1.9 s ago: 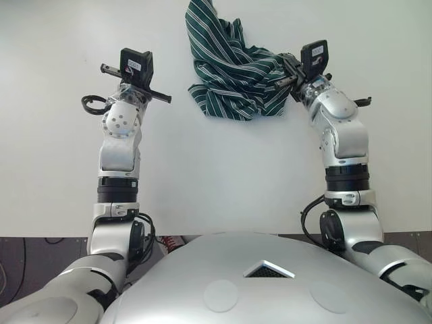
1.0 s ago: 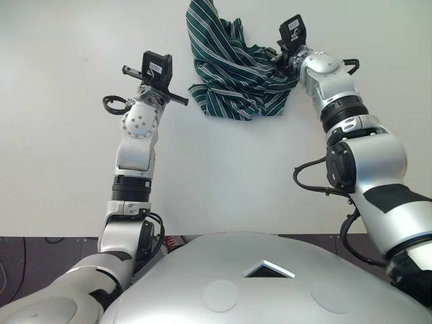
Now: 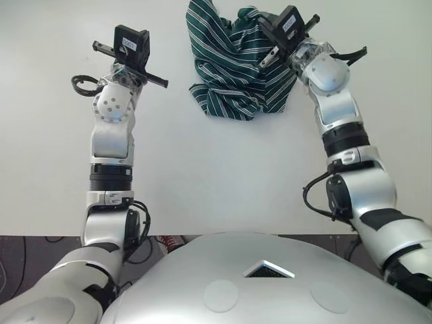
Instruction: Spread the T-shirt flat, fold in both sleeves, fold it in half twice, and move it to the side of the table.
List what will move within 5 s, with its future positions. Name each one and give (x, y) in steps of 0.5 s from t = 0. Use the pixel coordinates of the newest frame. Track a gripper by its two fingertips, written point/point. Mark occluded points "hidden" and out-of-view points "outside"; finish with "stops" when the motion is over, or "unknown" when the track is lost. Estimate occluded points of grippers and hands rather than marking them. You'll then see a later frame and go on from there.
green striped T-shirt: (237, 62) (227, 70) (228, 84) (210, 95) (209, 127) (217, 112) (215, 116) (215, 115) (214, 118) (215, 116) (214, 120)
left gripper: (136, 47)/(140, 48) (169, 22)/(171, 25) (227, 63)/(227, 67) (193, 94)/(192, 97) (192, 103)/(191, 107) (201, 92)/(205, 104) (207, 99)/(211, 106) (207, 96)/(209, 101) (207, 107)/(208, 111) (203, 102)/(203, 105) (207, 110)/(208, 113)
right gripper: (258, 21)/(261, 18) (242, 68)/(244, 61) (241, 126)/(242, 121) (254, 97)/(255, 91) (271, 73)/(273, 67) (265, 45)/(267, 34) (261, 54)/(263, 45) (261, 53)/(263, 43) (257, 57)/(258, 47) (263, 52)/(265, 43) (260, 57)/(262, 48)

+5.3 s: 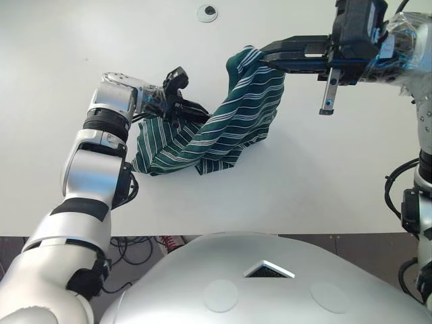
green striped T-shirt: (214, 122) (212, 122) (221, 82) (229, 42) (235, 10) (228, 8) (217, 19) (200, 82) (217, 141) (218, 149) (218, 145)
left gripper: (209, 114)/(211, 119) (200, 102)/(199, 105) outside outside outside outside outside (95, 62)/(95, 68) (138, 158)/(136, 168) (167, 117)/(166, 125) (183, 88)/(184, 91)
right gripper: (258, 59)/(260, 51) (262, 58)/(264, 51) outside outside outside outside outside (307, 104)/(307, 97) (299, 182)/(297, 171) (289, 121)/(288, 114) (274, 88)/(274, 85)

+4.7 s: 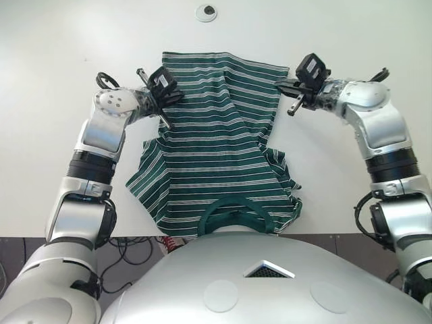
green striped T-shirt: (218, 148) (218, 143) (219, 138) (221, 132) (222, 129) (222, 129) (225, 131) (229, 131) (233, 132) stops
left gripper: (183, 93)/(184, 97) (183, 84)/(184, 87) (182, 75)/(184, 78) (185, 67)/(187, 71) (170, 69)/(171, 72) (151, 102)/(152, 105) (145, 128)/(147, 131) (143, 138)/(147, 143) (141, 148)/(148, 154) (140, 160)/(146, 166) (143, 157)/(145, 161)
right gripper: (275, 86)/(275, 83) (273, 89)/(273, 86) (270, 92)/(271, 88) (266, 78)/(268, 75) (274, 76)/(275, 73) (290, 122)/(291, 117) (300, 144)/(302, 139) (306, 140)/(308, 135) (312, 136)/(315, 131) (312, 122)/(314, 117) (312, 114)/(312, 111)

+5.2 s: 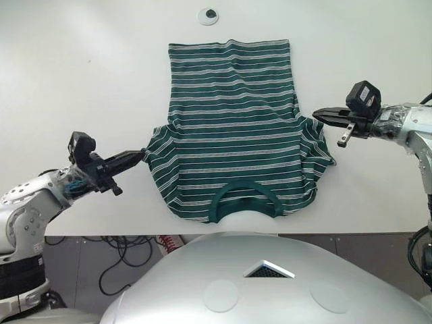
left gripper: (144, 152)/(145, 155) (191, 161)/(192, 164) (177, 145)/(183, 151) (158, 128)/(166, 134) (163, 132)/(171, 137) (166, 133)/(173, 138) (168, 134)/(176, 139) (169, 137)/(177, 143) (171, 138)/(179, 143) (172, 138)/(180, 143) (175, 139)/(183, 144)
right gripper: (313, 115)/(313, 113) (314, 119)/(316, 114) (323, 141)/(332, 134) (332, 162)/(337, 156) (333, 165)/(334, 159) (330, 156)/(332, 148) (335, 152)/(335, 146) (336, 159)/(336, 154) (328, 161)/(330, 152) (314, 159)/(316, 151) (294, 160)/(295, 156)

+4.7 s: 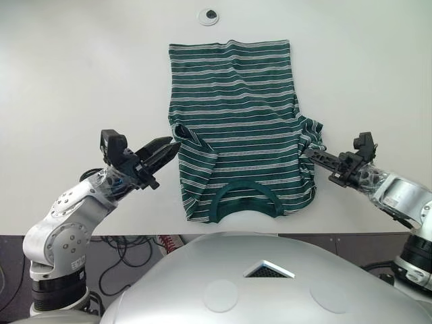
green striped T-shirt: (238, 130) (234, 130) (234, 130) (234, 130) (235, 131) (233, 131) (233, 131) (233, 132) (231, 113) (231, 93) (230, 81)
left gripper: (173, 138)/(181, 143) (176, 139)/(184, 144) (165, 145)/(175, 153) (163, 158)/(170, 182) (182, 161)/(183, 186) (189, 165)/(185, 190) (190, 172)/(185, 192) (187, 185)/(186, 194) (176, 151)/(176, 155) (168, 95)/(169, 99) (164, 46)/(168, 49)
right gripper: (304, 155)/(305, 151) (287, 163)/(289, 160) (289, 163)/(296, 153) (316, 178)/(315, 163) (305, 176)/(301, 163) (306, 177)/(301, 162) (303, 180)/(297, 167) (295, 178)/(291, 170) (297, 148)/(297, 142) (294, 109)/(295, 102) (285, 74)/(287, 66)

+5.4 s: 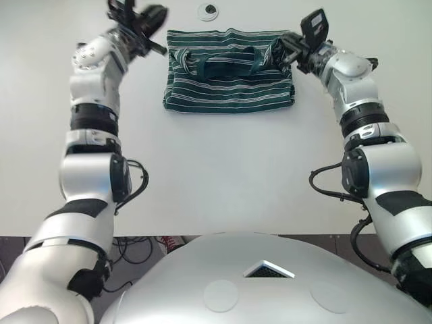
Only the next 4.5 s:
green striped T-shirt: (229, 72) (228, 87) (225, 114) (221, 113) (220, 113) (221, 114) (221, 115) (222, 115) (228, 125) (233, 103)
left gripper: (161, 6)/(167, 9) (203, 89)/(204, 93) (199, 120)/(200, 124) (214, 138)/(214, 142) (214, 138)/(214, 142) (193, 108)/(193, 115) (172, 136)/(172, 151) (185, 144)/(182, 163) (187, 158)/(187, 165) (196, 93)/(197, 98)
right gripper: (277, 46)/(281, 38) (262, 89)/(263, 85) (244, 126)/(246, 123) (240, 104)/(241, 101) (254, 92)/(257, 88) (249, 120)/(250, 116) (276, 158)/(277, 141) (270, 165)/(267, 143) (269, 172)/(268, 164) (280, 120)/(282, 112)

